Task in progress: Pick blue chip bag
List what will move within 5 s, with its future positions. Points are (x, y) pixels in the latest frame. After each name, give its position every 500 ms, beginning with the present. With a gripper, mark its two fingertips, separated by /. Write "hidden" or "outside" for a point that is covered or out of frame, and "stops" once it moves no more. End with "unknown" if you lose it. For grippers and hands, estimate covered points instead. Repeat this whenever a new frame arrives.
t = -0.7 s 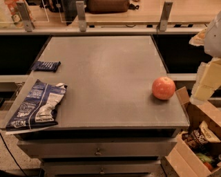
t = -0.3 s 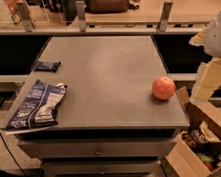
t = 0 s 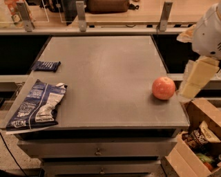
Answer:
blue chip bag: (38, 107) (38, 107) (38, 107) (38, 107) (38, 107) (38, 107) (38, 107) (38, 107) (38, 107) (39, 107) (42, 105)
robot gripper with yellow fingers: (183, 100)/(178, 39) (133, 89)/(125, 29) (110, 86)/(96, 25) (101, 87)/(80, 25) (92, 88)/(64, 25) (75, 96)/(34, 49) (58, 105)/(4, 72) (58, 104)/(2, 72) (58, 103)/(1, 81) (60, 102)/(4, 93) (65, 103)/(14, 102)

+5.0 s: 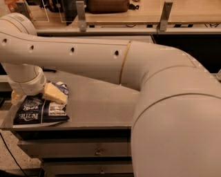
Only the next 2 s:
blue chip bag: (42, 105) (40, 104) (42, 101) (46, 96) (49, 92)
robot gripper with yellow fingers: (65, 103)/(14, 102) (63, 103)/(18, 99) (62, 101)/(26, 96) (63, 98)/(35, 92) (63, 95)/(44, 87)

